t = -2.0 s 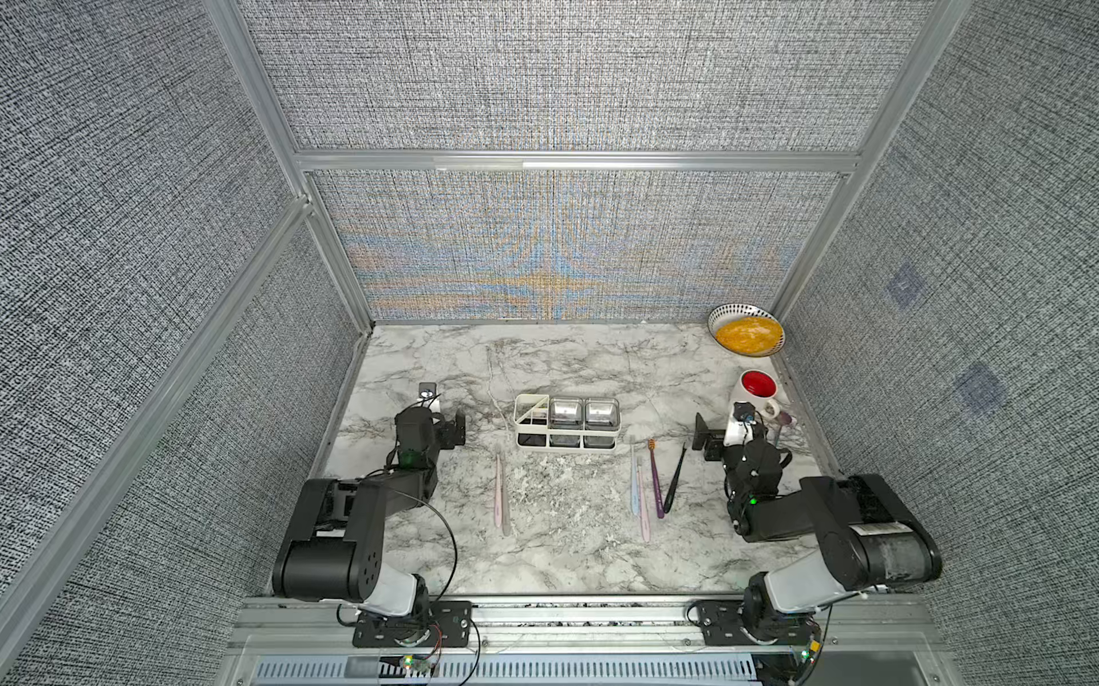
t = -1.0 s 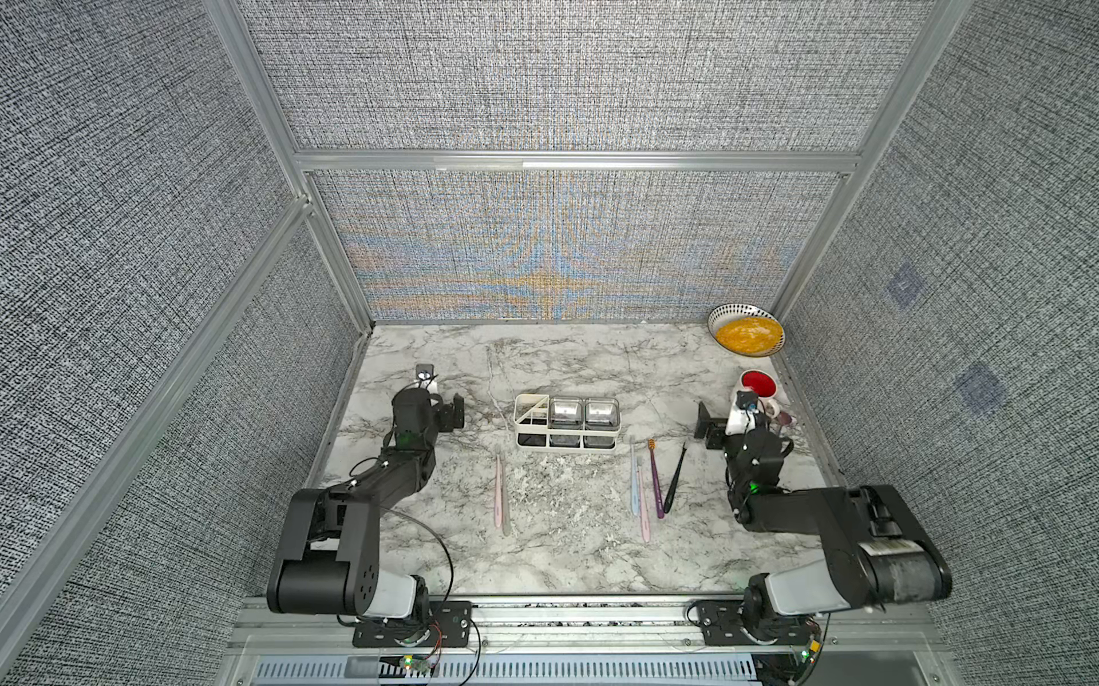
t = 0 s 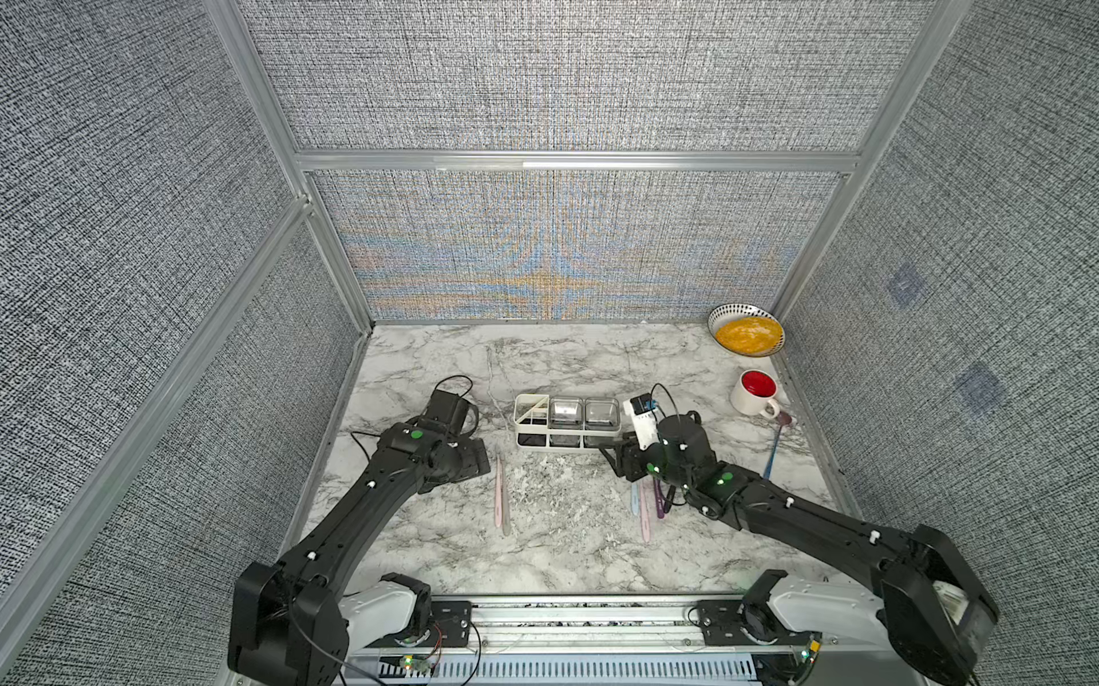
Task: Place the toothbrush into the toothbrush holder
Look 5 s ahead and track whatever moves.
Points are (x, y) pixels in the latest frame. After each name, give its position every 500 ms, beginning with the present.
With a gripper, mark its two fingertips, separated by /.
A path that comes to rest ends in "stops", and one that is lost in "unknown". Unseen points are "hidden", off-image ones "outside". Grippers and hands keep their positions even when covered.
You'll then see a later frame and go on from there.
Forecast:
robot's left gripper: (439, 477)/(481, 464) (458, 494)/(497, 482) (462, 494)/(496, 485) (464, 486)/(495, 479) (467, 495)/(499, 489) (464, 492)/(491, 488) (474, 479)/(488, 477) (484, 473)/(487, 473) (483, 474)/(497, 472) (477, 479)/(491, 477) (482, 482)/(487, 481)
robot's right gripper: (600, 445)/(622, 436) (587, 438)/(608, 431) (587, 412)/(610, 404) (576, 434)/(601, 423) (570, 445)/(595, 433) (555, 454)/(581, 439) (547, 463)/(573, 448) (547, 468)/(574, 452) (553, 472)/(580, 456) (559, 475)/(587, 459) (563, 479)/(591, 462)

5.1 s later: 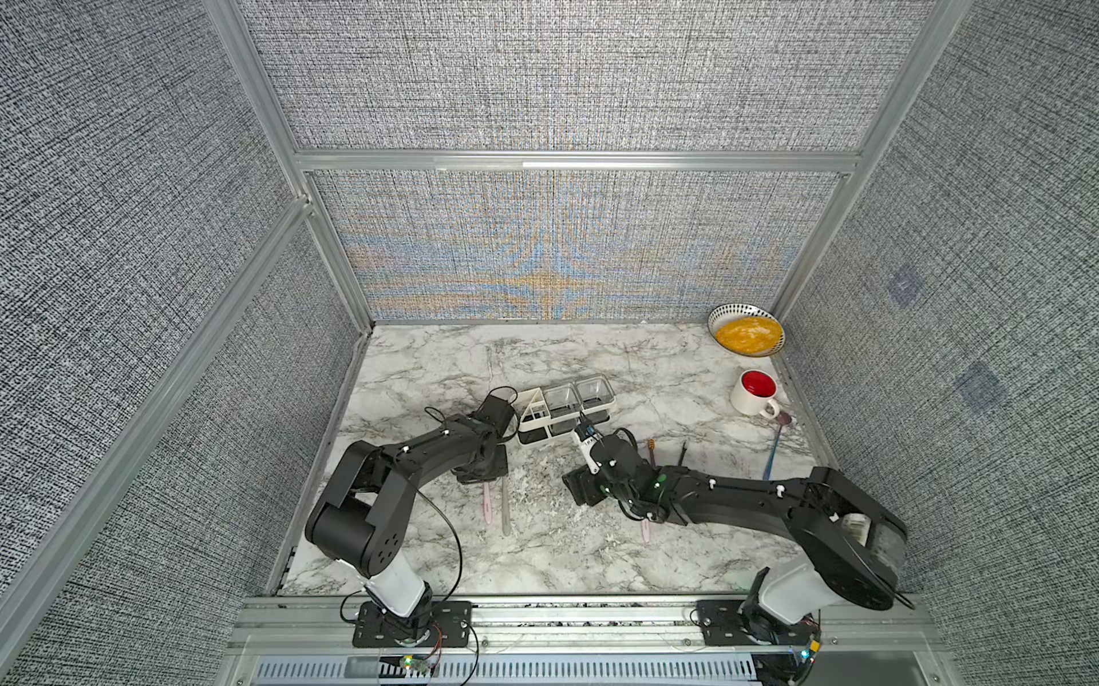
pink toothbrush: (486, 489) (479, 493) hidden hidden hidden hidden hidden hidden hidden (535, 471) (540, 476)
robot's left gripper: (483, 482)/(485, 482) (476, 483)/(478, 483) (472, 434)/(475, 434) (491, 360)/(494, 360) (518, 348)/(521, 348) (521, 361)/(524, 361) (522, 370)/(525, 370) (517, 376)/(527, 375) (503, 358)/(525, 355) (422, 395)/(462, 380) (410, 421)/(449, 407)
robot's right gripper: (563, 479)/(591, 462) (563, 476)/(591, 460) (565, 474)/(593, 458) (572, 473)/(601, 457) (578, 472)/(608, 457) (581, 470)/(611, 456) (586, 471)/(616, 458) (589, 471)/(620, 458) (578, 474)/(607, 459) (524, 468)/(552, 452) (525, 469)/(540, 463)

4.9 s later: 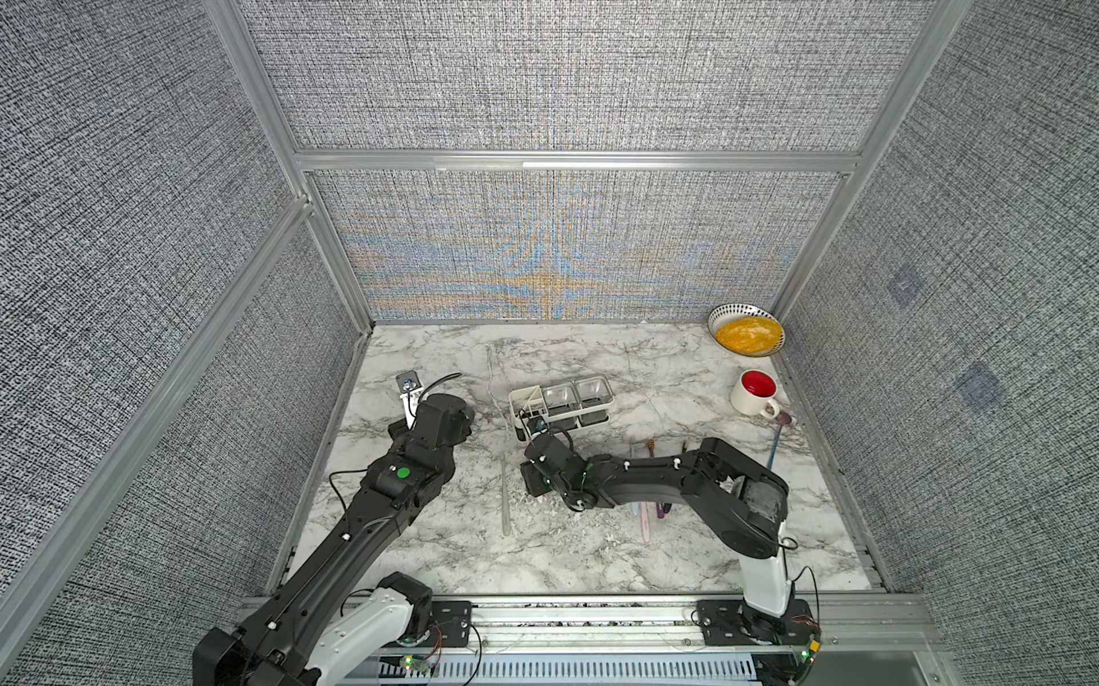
pink toothbrush: (539, 475) (544, 480) (565, 506) (561, 506) hidden hidden (567, 516) (571, 491) (560, 427) (549, 374) (539, 368)
robot's left gripper: (409, 419)/(449, 404) (408, 427)/(447, 412) (413, 428)/(451, 414) (414, 428)/(452, 413) (414, 428)/(452, 414) (415, 428)/(453, 414) (415, 427)/(453, 413) (424, 415)/(463, 403) (457, 402)/(496, 386) (448, 411)/(488, 395) (441, 411)/(481, 394)
robot's right gripper: (522, 470)/(543, 461) (534, 469)/(539, 467) (553, 502)/(557, 499) (531, 502)/(553, 486) (538, 502)/(556, 490) (543, 504)/(548, 500) (552, 509)/(554, 507) (548, 484)/(551, 481) (552, 422)/(555, 420) (543, 367)/(545, 366) (535, 358)/(537, 356)

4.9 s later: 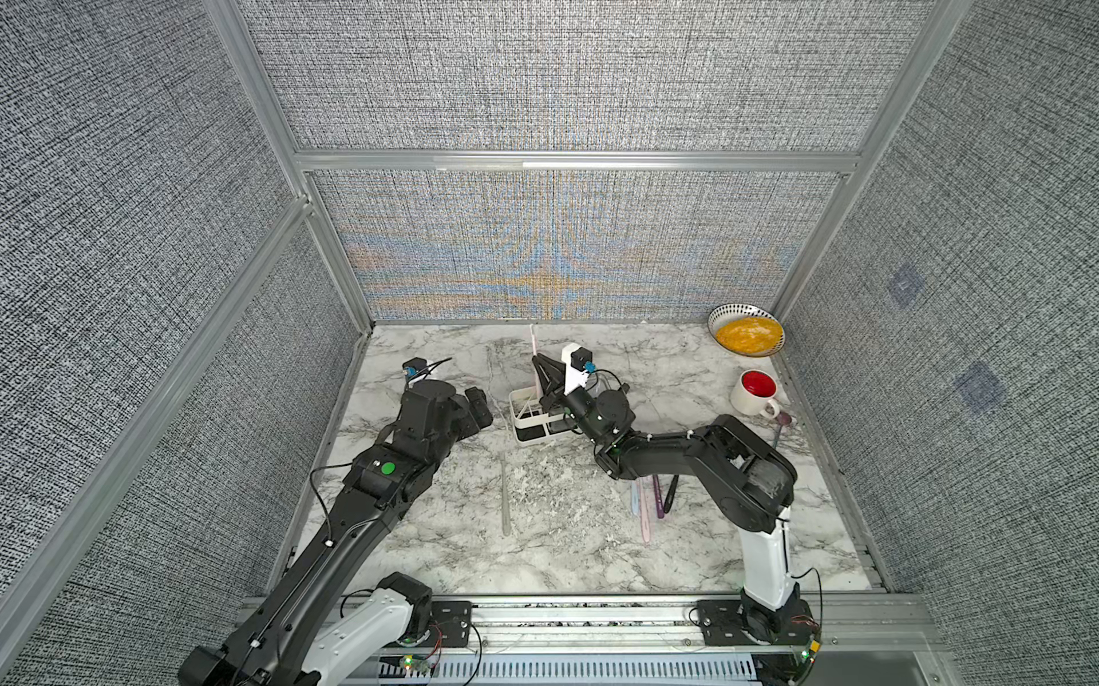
pink toothbrush: (539, 367) (539, 377) (536, 382) (536, 382) (534, 382) (532, 383) (527, 394) hidden hidden hidden hidden
robot's left gripper: (441, 410)/(481, 393) (473, 404)/(510, 390) (525, 363)/(550, 357) (540, 363)/(552, 362) (538, 362)/(546, 362) (536, 365)/(538, 365) (532, 369)/(534, 369) (532, 383)/(534, 383) (528, 390)/(530, 390) (526, 384)/(528, 384) (523, 393)/(526, 393)
robot's right gripper: (534, 357)/(537, 355) (537, 371)/(539, 370) (534, 374)/(537, 372) (532, 375)/(534, 373) (532, 374)/(534, 373) (532, 378)/(534, 377) (530, 393)/(549, 379) (560, 416)/(581, 400) (567, 435)/(589, 418) stops

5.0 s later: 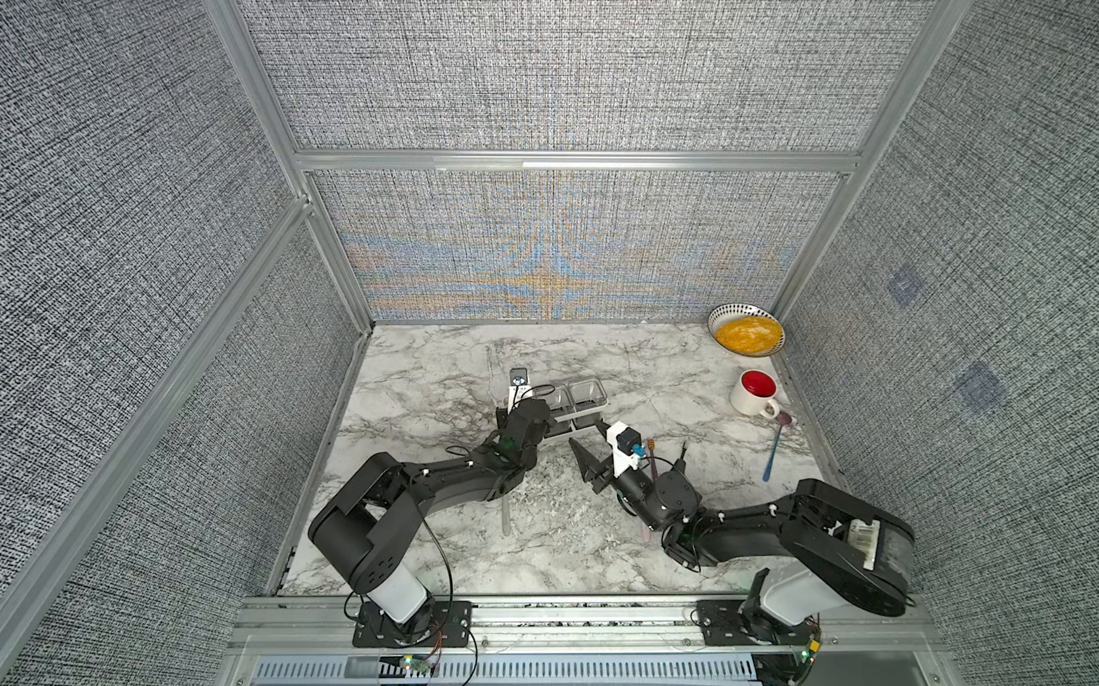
robot's left gripper: (523, 393)/(526, 393) (520, 393)/(522, 393) (512, 399)/(525, 398) (505, 393)/(534, 391) (487, 387)/(521, 384) (427, 424)/(468, 411) (428, 447)/(476, 434) (463, 483)/(499, 476) (488, 489)/(511, 486) (491, 485)/(499, 484) (480, 472)/(482, 471)
robot's right gripper: (571, 439)/(594, 422) (571, 440)/(595, 423) (573, 441)/(597, 424) (574, 441)/(599, 424) (577, 441)/(602, 423) (566, 467)/(591, 445) (557, 473)/(582, 451) (570, 483)/(595, 460) (582, 483)/(608, 462) stops

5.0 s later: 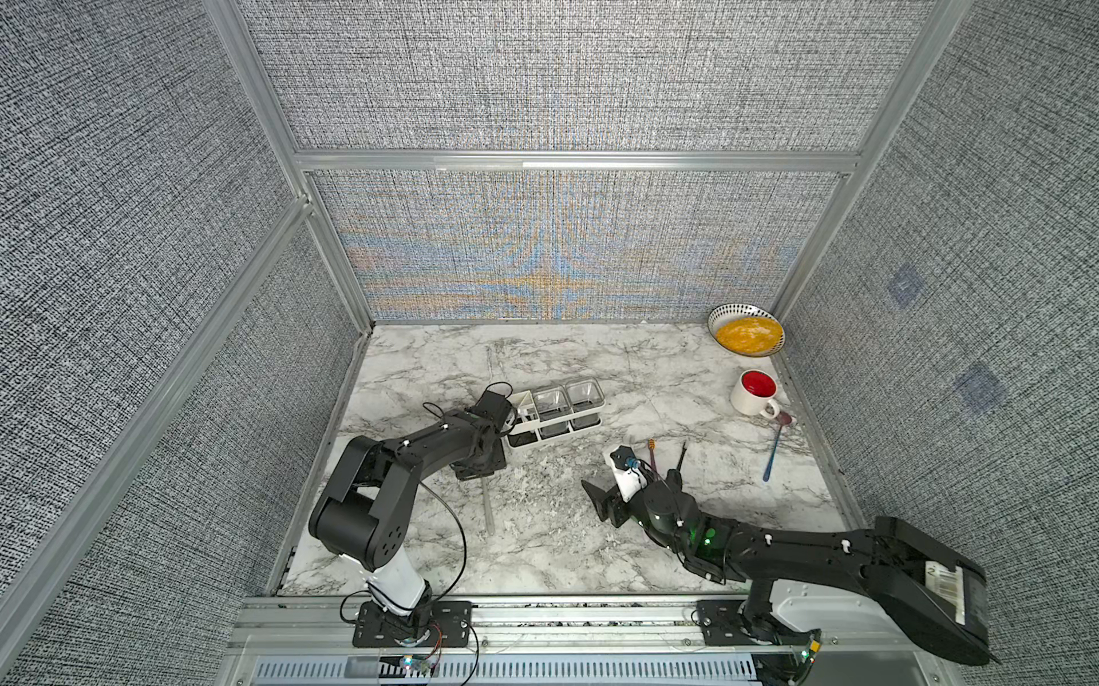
grey toothbrush: (486, 496) (476, 492) (476, 492) (473, 489) (467, 474) (469, 430) hidden hidden hidden hidden hidden
robot's left gripper: (480, 472)/(482, 471) (459, 471)/(482, 468) (466, 482)/(480, 478) (467, 474)/(469, 474) (463, 446)/(465, 446) (463, 385)/(465, 385) (484, 336)/(486, 336) (522, 318)/(524, 319) (525, 331)/(527, 331) (524, 345)/(526, 345) (523, 358)/(524, 358)

